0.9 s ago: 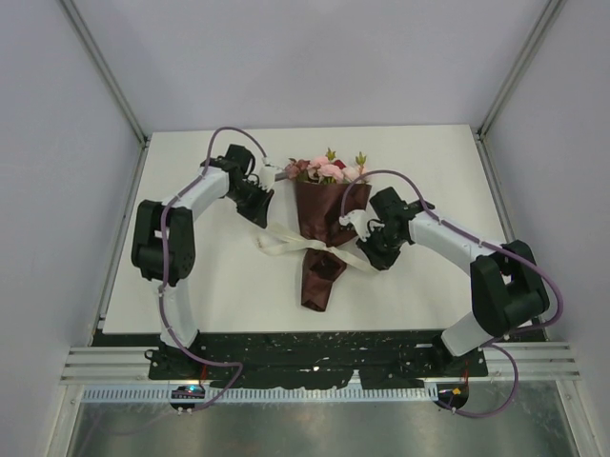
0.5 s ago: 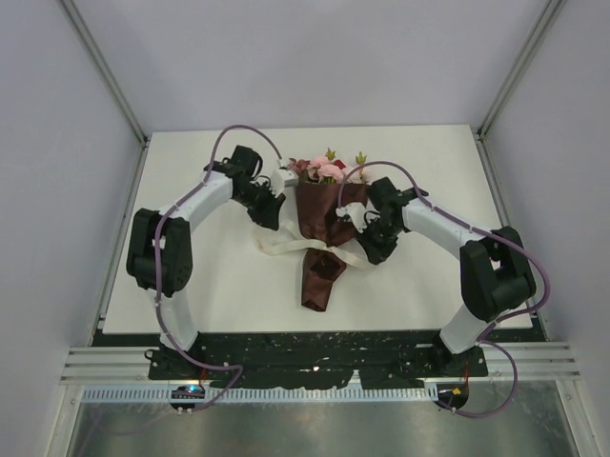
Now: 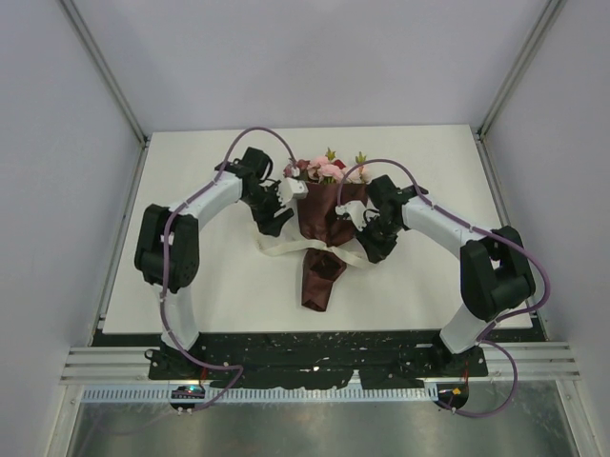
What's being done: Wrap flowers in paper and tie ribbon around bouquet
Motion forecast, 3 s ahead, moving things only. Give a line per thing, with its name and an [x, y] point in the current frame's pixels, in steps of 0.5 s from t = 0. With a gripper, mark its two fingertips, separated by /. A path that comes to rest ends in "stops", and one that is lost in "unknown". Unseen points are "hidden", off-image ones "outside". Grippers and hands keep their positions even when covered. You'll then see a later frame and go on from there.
pink flower bouquet in brown paper: [325, 223] [325, 223] [323, 219] [322, 216] [324, 203] stops
cream ribbon: [315, 248] [315, 248] [315, 246] [315, 242] [312, 228] stops
robot's left gripper: [274, 218]/[280, 236] [281, 227]/[281, 233] [263, 233]/[263, 233] [261, 229]/[261, 229] [270, 206]/[270, 206] [262, 196]/[281, 216] [219, 188]/[250, 201]
robot's right gripper: [372, 263]/[372, 262] [372, 263]/[372, 263] [375, 264]/[375, 264] [378, 263]/[378, 263] [380, 229]/[380, 228] [364, 227]/[378, 210] [372, 204]/[394, 193]

